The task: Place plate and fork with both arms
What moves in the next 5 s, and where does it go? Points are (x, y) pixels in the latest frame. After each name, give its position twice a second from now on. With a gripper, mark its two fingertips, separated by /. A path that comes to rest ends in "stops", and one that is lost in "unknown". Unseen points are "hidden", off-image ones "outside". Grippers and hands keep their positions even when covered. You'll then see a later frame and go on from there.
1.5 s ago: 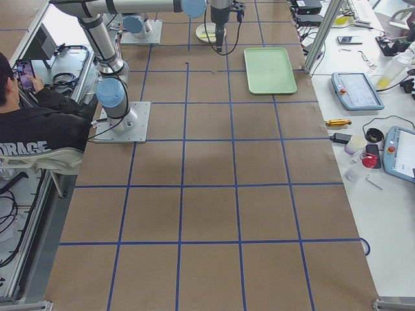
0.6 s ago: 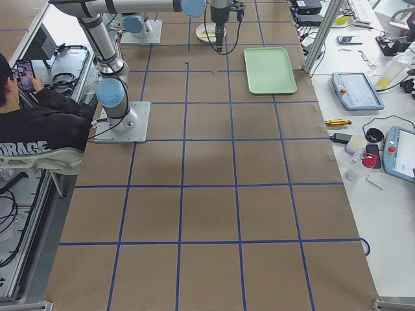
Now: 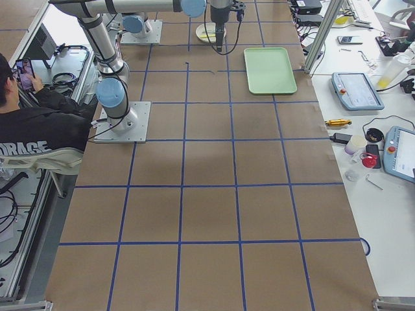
round white plate: (211, 32) (211, 32) (211, 32) (211, 32) (211, 32) (211, 32) (211, 32) (211, 32) (217, 33) (227, 33) (238, 34)
yellow fork: (211, 36) (211, 36) (211, 36) (211, 36) (211, 36) (211, 36) (211, 36) (211, 36) (217, 36) (228, 37) (238, 38)
pale green spoon: (213, 31) (213, 31) (213, 31) (213, 31) (213, 31) (213, 31) (213, 31) (213, 31) (219, 32) (230, 33) (240, 33)
robot's left gripper: outside outside outside outside outside/(213, 3) (214, 8)/(215, 16) (209, 18)/(209, 25) (209, 22)/(208, 26) (210, 24)/(210, 25) (220, 21)/(220, 21) (233, 24)/(233, 24)

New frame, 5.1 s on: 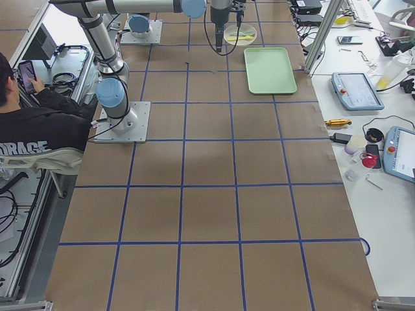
round white plate: (240, 34) (250, 45) (260, 56) (271, 67) stops
yellow fork: (241, 38) (251, 49) (261, 60) (271, 70) stops
pale green spoon: (243, 34) (253, 44) (263, 55) (273, 66) stops
robot's left gripper: (237, 26)/(237, 26) (256, 40)/(256, 40) (264, 53)/(264, 53) (266, 58)/(266, 58) (268, 57)/(268, 58) (260, 35)/(263, 39) (236, 12)/(238, 20) outside outside stops
robot's right gripper: (219, 40)/(218, 53) (219, 40)/(218, 53) (219, 40)/(218, 53) (219, 40)/(218, 53) (219, 40)/(218, 53) (219, 40)/(218, 53) (219, 41)/(218, 53) (218, 41)/(218, 53) (220, 41)/(219, 54) (232, 43)/(233, 56) (255, 41)/(259, 53)

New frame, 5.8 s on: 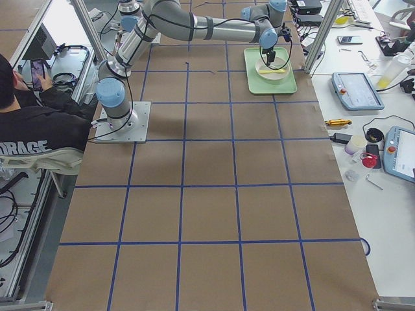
yellow fork: (272, 71) (272, 71) (272, 71) (272, 71) (272, 71) (272, 71) (274, 71) (278, 72) (277, 82) (275, 85) (273, 87)
robot's right gripper: (263, 56)/(267, 67) (267, 64)/(269, 72) (267, 68)/(269, 75) (267, 69)/(269, 76) (266, 71)/(267, 76) (266, 72)/(267, 76) (267, 71)/(267, 74) (271, 71)/(272, 74) (273, 85)/(273, 88) (270, 87)/(270, 90) (266, 86)/(266, 91)

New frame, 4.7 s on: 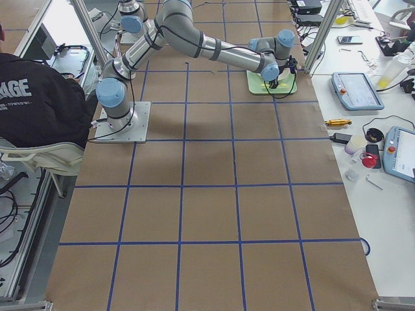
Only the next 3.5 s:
robot's right gripper: (269, 86)/(269, 89) (265, 84)/(266, 93) (264, 71)/(267, 83) (245, 53)/(248, 66) (219, 44)/(220, 57) (217, 37)/(218, 50) (220, 36)/(221, 49) (221, 36)/(222, 49)

